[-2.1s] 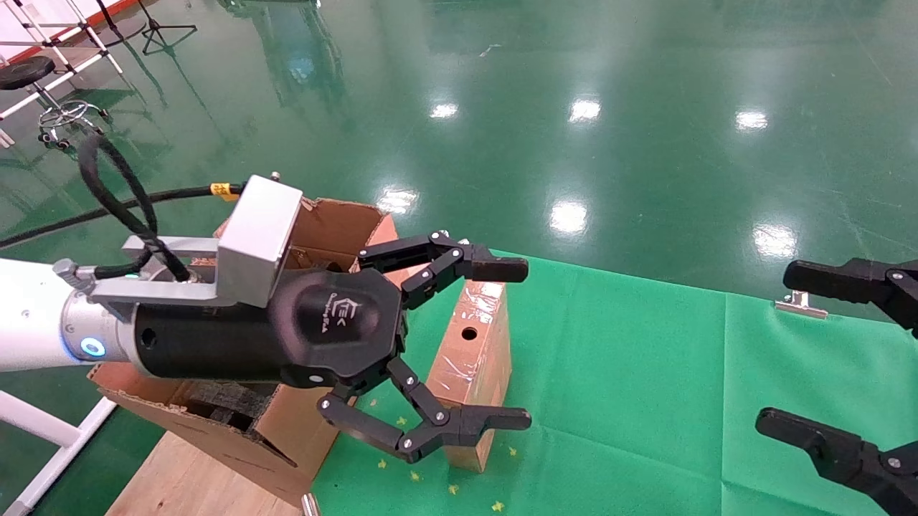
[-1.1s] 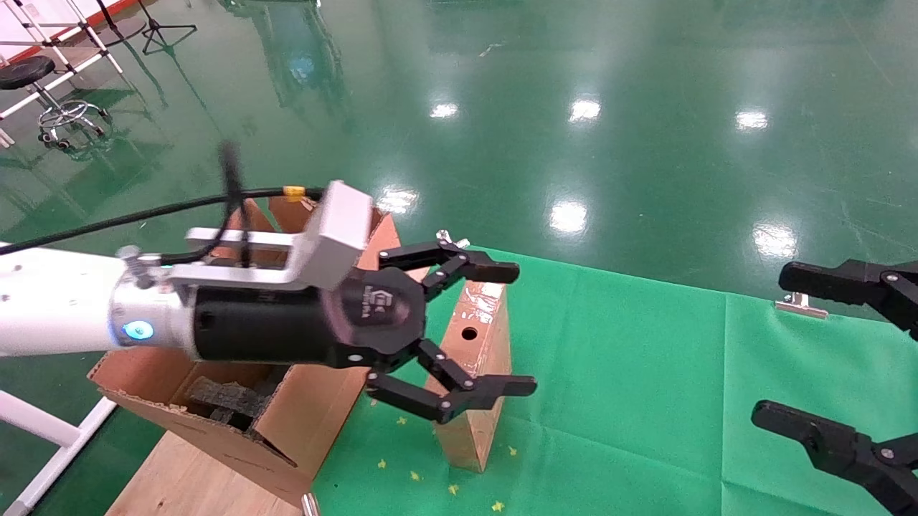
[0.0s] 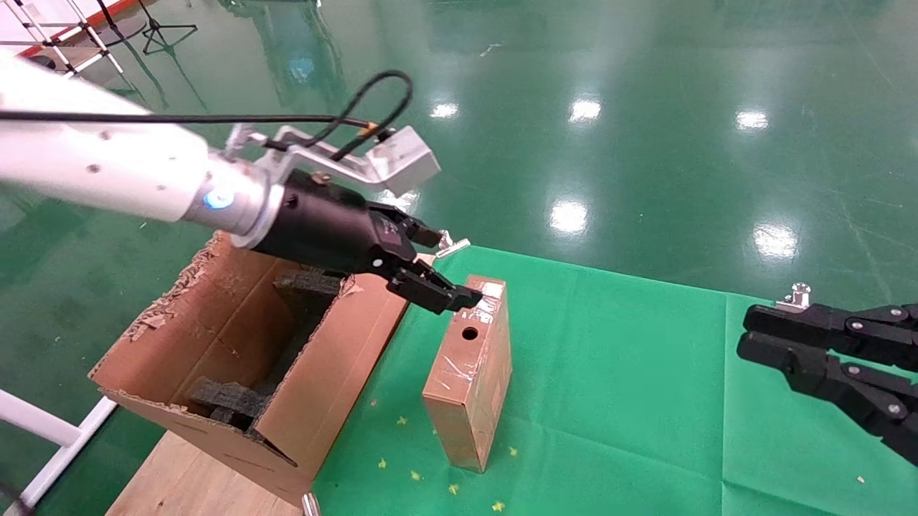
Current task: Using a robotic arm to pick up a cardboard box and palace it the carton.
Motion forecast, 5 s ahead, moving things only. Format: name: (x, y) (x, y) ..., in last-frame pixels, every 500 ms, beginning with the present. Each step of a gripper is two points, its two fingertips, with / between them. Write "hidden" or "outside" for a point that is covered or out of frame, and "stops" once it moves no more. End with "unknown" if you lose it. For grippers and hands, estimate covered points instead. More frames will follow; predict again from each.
small brown cardboard box: (470, 373) (470, 373) (470, 373) (468, 373) (446, 343) (395, 269) (343, 195) (298, 175) (263, 237) (227, 299) (219, 328)
robot's left gripper: (485, 302)/(457, 251) (504, 324)/(466, 282) (501, 359)/(463, 316) (493, 367)/(457, 322) (494, 363)/(462, 325) (490, 344)/(468, 319) (414, 208)/(402, 197) (264, 152)/(251, 142) (226, 236)/(214, 228) (213, 290)/(202, 283) (220, 313)/(210, 308)
robot's right gripper: (890, 390)/(897, 355) (890, 375)/(891, 367) (890, 375)/(891, 368) (890, 376)/(892, 366) (891, 394)/(899, 351) (906, 432)/outside outside outside stops

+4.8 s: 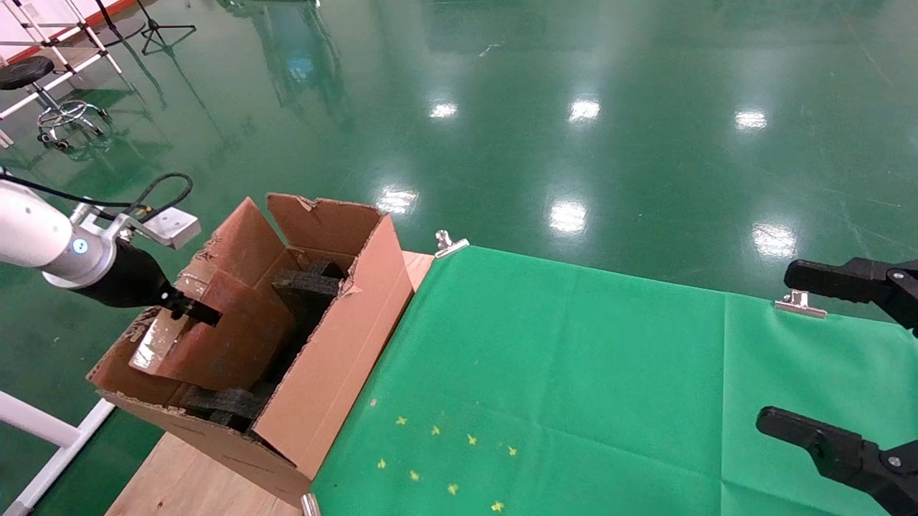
small brown cardboard box: (214, 328) (224, 328) (234, 334) (270, 361) (270, 361) (270, 361) (270, 361) (270, 361) (270, 361) hidden hidden
robot's left gripper: (215, 309)/(206, 304) (226, 311)/(217, 306) (229, 310)/(214, 303) (247, 295)/(219, 282) (280, 247)/(245, 228) (310, 246)/(277, 225) (386, 253)/(359, 223) (450, 275)/(430, 228) (501, 327)/(490, 248) (524, 420)/(525, 288) (523, 419)/(525, 288)

